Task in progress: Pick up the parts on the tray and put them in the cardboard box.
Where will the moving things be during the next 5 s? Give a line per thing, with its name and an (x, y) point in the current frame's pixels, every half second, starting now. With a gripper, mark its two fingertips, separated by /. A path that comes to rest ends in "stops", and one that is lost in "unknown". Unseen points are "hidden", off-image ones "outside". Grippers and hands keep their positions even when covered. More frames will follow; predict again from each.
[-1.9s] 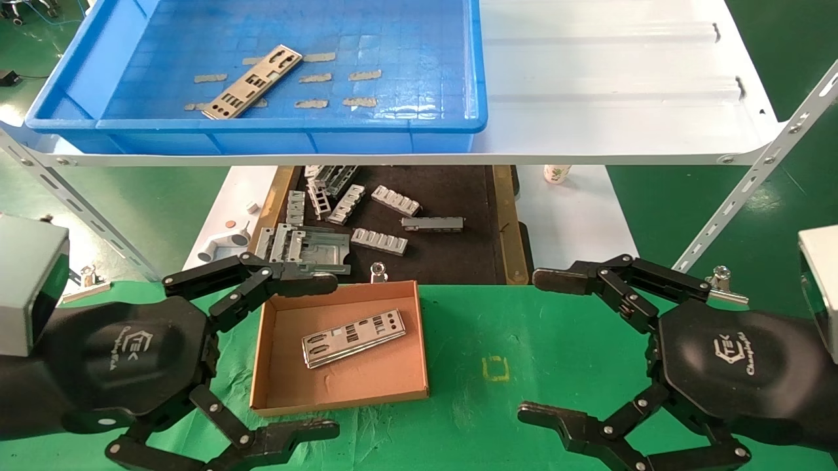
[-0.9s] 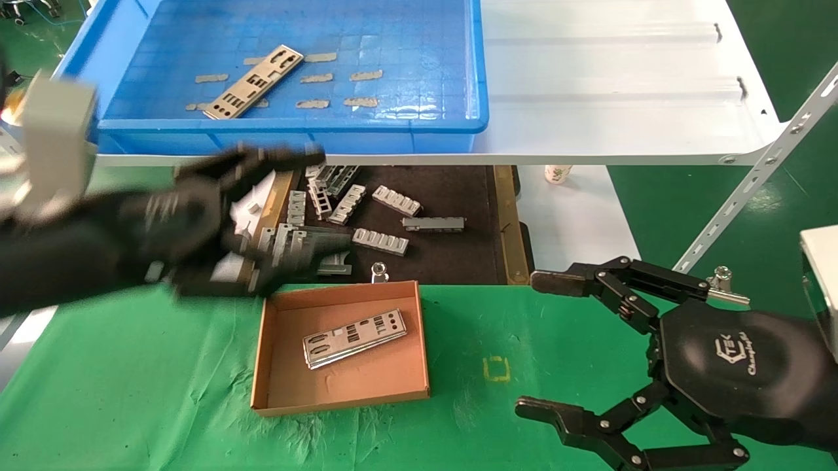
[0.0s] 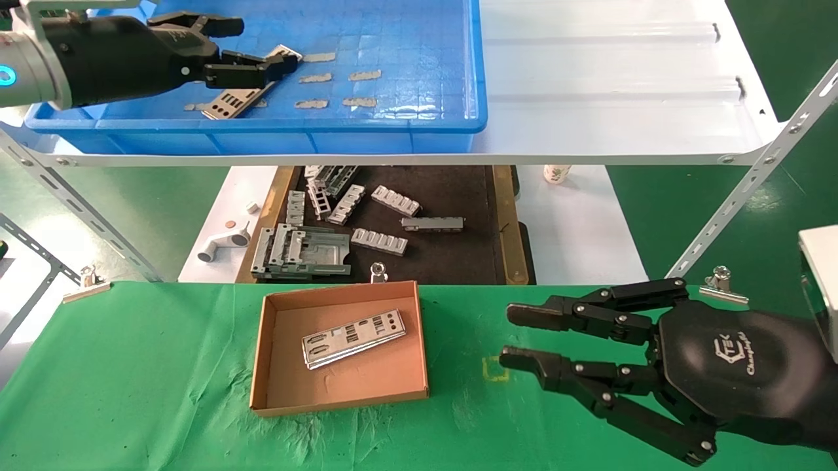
left gripper: (244, 26)/(297, 63) (242, 43)/(296, 77) (243, 47)/(290, 73) (251, 50)/(282, 65) (263, 50)/(276, 59) (260, 45)/(269, 51) (252, 42)/(267, 48) (236, 43)/(272, 56) (233, 46)/(279, 62) (235, 48)/(280, 64) (242, 48)/(274, 60)
right gripper: (507, 313)/(499, 357) (504, 328)/(503, 340) stops

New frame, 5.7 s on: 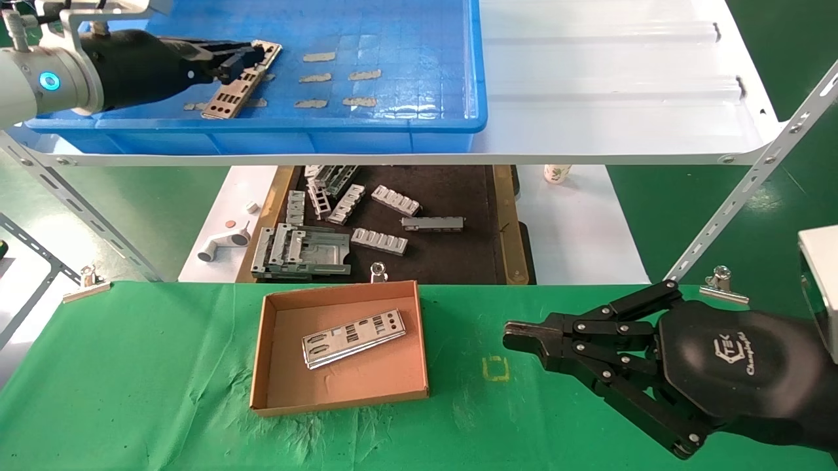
silver metal I/O shield plate: (242, 79) (242, 79) (242, 79) (243, 79) (244, 79) (247, 73) (251, 67) (246, 61) (246, 63) (247, 71) (248, 71)
silver metal I/O shield plate: (242, 81) (242, 81) (242, 81) (243, 81) (244, 80) (247, 75) (251, 70) (246, 62) (246, 66) stops
left gripper: (253, 48)/(264, 54) (245, 46)/(276, 58) (230, 50)/(280, 69) (236, 56)/(283, 72) (246, 54)/(281, 67) (253, 46)/(285, 60) (259, 37)/(288, 53) (255, 29)/(284, 44) (250, 34)/(280, 48) (250, 41)/(283, 54) (251, 41)/(284, 53)

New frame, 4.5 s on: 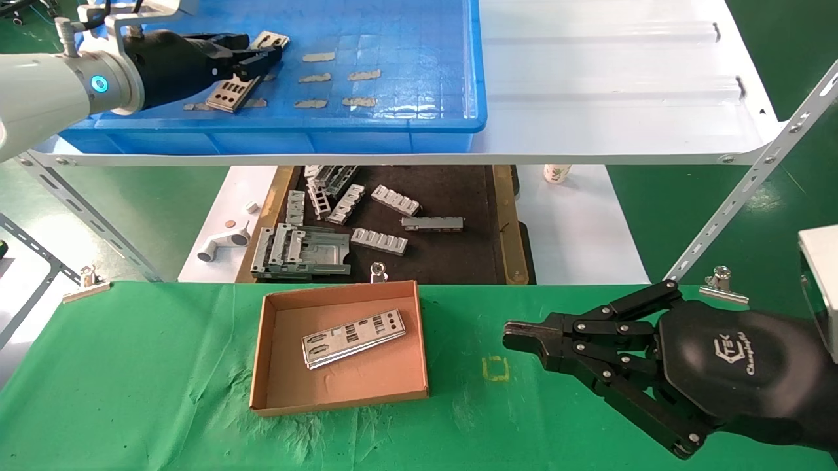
silver metal I/O shield plate: (247, 71) (248, 71) (247, 62) (250, 44) (294, 121) (332, 208) (342, 310) (349, 332) (350, 333) stops
left gripper: (250, 41)/(283, 54) (251, 41)/(284, 53) (254, 33)/(283, 43) (267, 16)/(293, 25) (316, 97)/(333, 121) (357, 184)/(366, 222) (364, 283)/(375, 319) (376, 309)/(383, 338) (376, 306)/(384, 335) (377, 306)/(387, 337) (368, 291)/(388, 334)

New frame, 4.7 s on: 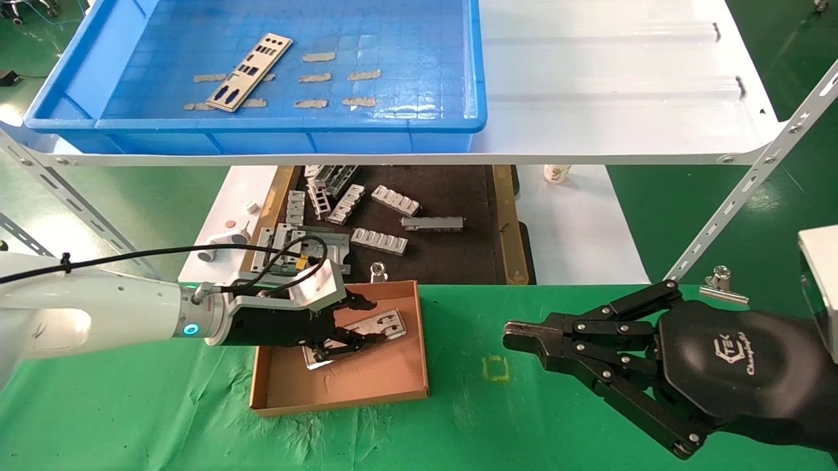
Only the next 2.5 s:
left gripper: (377, 305)/(388, 338) (363, 281)/(389, 331) (360, 260)/(390, 324) (359, 242)/(388, 317) (353, 242)/(373, 329) (341, 266)/(350, 393)
right gripper: (504, 328)/(503, 340) (504, 328)/(503, 340) (507, 316)/(501, 355) (512, 301)/(501, 373) (526, 285)/(510, 400) (532, 278)/(516, 411)

